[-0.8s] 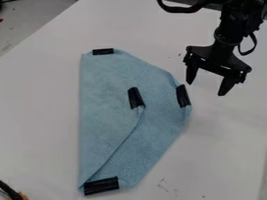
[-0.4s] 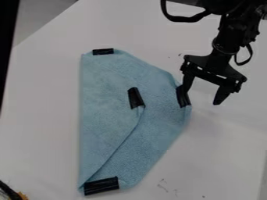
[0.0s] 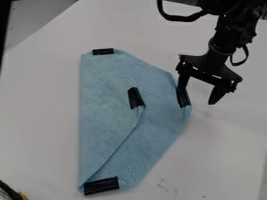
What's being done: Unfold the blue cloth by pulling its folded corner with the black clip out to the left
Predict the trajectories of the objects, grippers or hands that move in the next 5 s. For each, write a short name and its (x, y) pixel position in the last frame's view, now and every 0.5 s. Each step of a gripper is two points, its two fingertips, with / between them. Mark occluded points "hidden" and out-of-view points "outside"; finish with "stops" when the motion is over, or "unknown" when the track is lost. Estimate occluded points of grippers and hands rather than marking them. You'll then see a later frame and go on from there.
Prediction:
blue cloth with black clips: (127, 116) (127, 116) (127, 116) (127, 116) (127, 116) (127, 116) (127, 116) (129, 116) (129, 116) (125, 116) (120, 117)
black robot gripper: (180, 92)/(211, 104) (153, 101)/(184, 109) (135, 99)/(165, 105) (126, 98)/(151, 101) (132, 95)/(143, 97) (132, 94)/(145, 95) (126, 97)/(154, 98) (130, 99)/(146, 100) (133, 98)/(138, 98) (100, 94)/(105, 94) (67, 91)/(71, 90)

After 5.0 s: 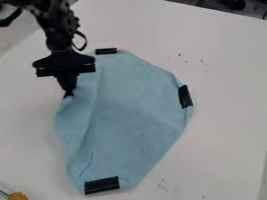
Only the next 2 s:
blue cloth with black clips: (120, 117) (114, 118) (107, 117) (100, 118) (94, 119)
black robot gripper: (67, 91)/(71, 90) (49, 100)/(54, 100) (30, 106)/(35, 106) outside outside

